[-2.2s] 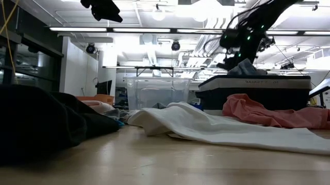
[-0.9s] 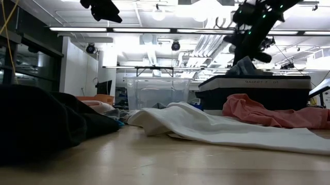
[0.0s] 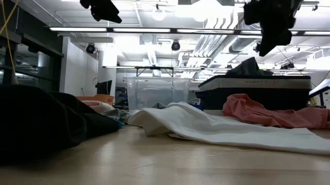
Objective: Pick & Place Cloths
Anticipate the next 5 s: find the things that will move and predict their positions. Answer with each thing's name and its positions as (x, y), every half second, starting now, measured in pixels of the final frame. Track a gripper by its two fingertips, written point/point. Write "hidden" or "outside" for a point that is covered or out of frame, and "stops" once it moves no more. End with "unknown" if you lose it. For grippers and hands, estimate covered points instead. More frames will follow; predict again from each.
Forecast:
pink cloth: (273, 114) (273, 114) (273, 114) (273, 114) (277, 99) (219, 47) (182, 34) (166, 29) (162, 27) (159, 26) (152, 33)
robot's left gripper: (121, 22)/(119, 14) (121, 22)/(118, 14) (121, 22)/(118, 14) (121, 22)/(119, 14) (121, 22)/(119, 14) (123, 20)/(121, 11) (143, 11)/(141, 5) (158, 17)/(158, 10) (164, 20)/(167, 15) (164, 20)/(165, 20) (155, 31)/(155, 31)
robot's right gripper: (261, 55)/(261, 55) (309, 86)/(305, 89) (308, 118)/(302, 113) (311, 128)/(309, 127) (292, 91)/(292, 91) (224, 23)/(224, 24) (191, 12)/(191, 12) (178, 10)/(178, 10) (170, 0)/(170, 0) outside (172, 11)/(175, 18)

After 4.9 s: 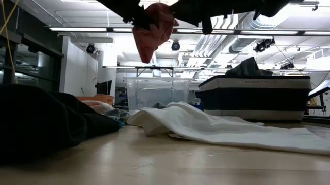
pink cloth: (154, 31) (144, 44) (147, 64) (148, 71) (148, 79) (148, 83) (152, 96) (156, 108) stops
robot's left gripper: (157, 29)/(157, 29) (148, 43)/(148, 43) (151, 63)/(151, 63) (152, 75)/(152, 75) (150, 81)/(150, 81) (152, 83)/(152, 82) (149, 82)/(154, 80) (144, 63)/(150, 58) (128, 51)/(129, 41) (122, 51)/(122, 40) (122, 51)/(122, 41)
robot's right gripper: (170, 9)/(172, 14) (179, 12)/(186, 23) (180, 14)/(186, 25) (180, 17)/(186, 27) (180, 17)/(186, 27) (180, 17)/(186, 27) (181, 21)/(187, 31) (183, 28)/(189, 37) (201, 37)/(197, 46) (191, 86)/(184, 87) (190, 123)/(187, 119)

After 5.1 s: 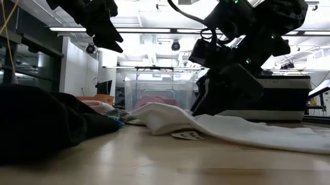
white cloth: (225, 129) (200, 99) (185, 41) (181, 38) (179, 39) (178, 38) (177, 37) (171, 42) (157, 50) (151, 63) (156, 81)
robot's left gripper: (122, 51)/(122, 41) (122, 51)/(123, 41) (126, 47)/(126, 36) (142, 21)/(139, 7) (155, 21)/(154, 12) (165, 20)/(162, 10) (165, 15)/(165, 14) (162, 27)/(162, 27) (153, 26)/(153, 27) (148, 49)/(148, 49) (153, 65)/(154, 65)
robot's right gripper: (190, 121)/(188, 119) (181, 65)/(181, 65) (184, 12)/(184, 12) (187, 12)/(187, 12) (171, 13)/(171, 13) (167, 6)/(167, 6) (167, 6)/(167, 7) outside/(174, 5) outside/(177, 9) (172, 1)/(177, 13) (172, 2)/(177, 13)

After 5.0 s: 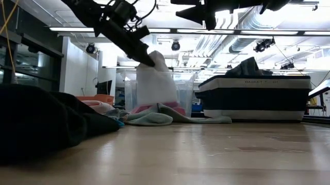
white cloth: (156, 81) (158, 89) (158, 92) (158, 92) (158, 92) (158, 93) stops
gray-green sock: (169, 117) (169, 117) (169, 117) (169, 117) (169, 117) (169, 117) (169, 117) (169, 117) (169, 117) (167, 108) (163, 83)
robot's left gripper: (153, 65)/(154, 65) (154, 63)/(158, 63) (146, 53)/(152, 52) (154, 53)/(154, 53) (156, 72)/(156, 72) (150, 64)/(150, 64) (132, 35)/(131, 29) (125, 33)/(124, 26) (125, 34)/(124, 26) (124, 36)/(123, 29) (125, 34)/(124, 26)
robot's right gripper: (172, 2)/(177, 13) (173, 9)/(177, 20) (174, 15)/(179, 25) (174, 16)/(179, 25) (174, 16)/(179, 25) (175, 21)/(180, 31) (169, 59)/(173, 62) (169, 104)/(173, 96) (172, 114)/(175, 107) (171, 107)/(171, 107) (172, 49)/(172, 49)

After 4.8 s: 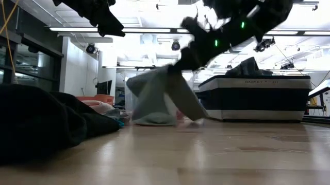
gray-green sock: (163, 95) (163, 65) (166, 47) (171, 47) (175, 47) (172, 45) (168, 42) (164, 40) (136, 46) (103, 54) (92, 73)
robot's left gripper: (124, 36)/(123, 29) (129, 25)/(126, 16) (139, 13)/(132, 4) (152, 25)/(148, 21) (162, 24)/(159, 21) (168, 15)/(164, 12) (166, 17)/(166, 16) (165, 20)/(165, 20) (138, 24)/(138, 24) (109, 35)/(109, 35) (96, 55)/(96, 55)
robot's right gripper: (169, 73)/(169, 73) (172, 23)/(172, 23) (173, 14)/(173, 14) (174, 14)/(174, 14) (169, 10)/(169, 10) (166, 8)/(166, 8) (166, 6)/(166, 6) (165, 2)/(167, 7) outside/(178, 3) outside/(178, 6) outside/(178, 7)

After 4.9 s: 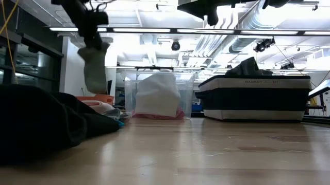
gray-green sock: (95, 66) (87, 86) (86, 97) (86, 103) (86, 105) stops
robot's left gripper: (99, 48)/(99, 48) (92, 72)/(92, 72) (93, 89)/(93, 89) (92, 98)/(92, 98) (92, 94)/(95, 98) (95, 79)/(98, 77) (94, 64)/(85, 56) (92, 39)/(70, 31) (84, 47)/(51, 40) (87, 80)/(45, 78) (75, 99)/(34, 95)
robot's right gripper: outside/(178, 7) outside/(178, 8) outside/(178, 9) outside/(178, 10) outside/(178, 11) outside/(178, 11) (173, 5)/(178, 17) (173, 4)/(178, 18) outside/(176, 14) stops

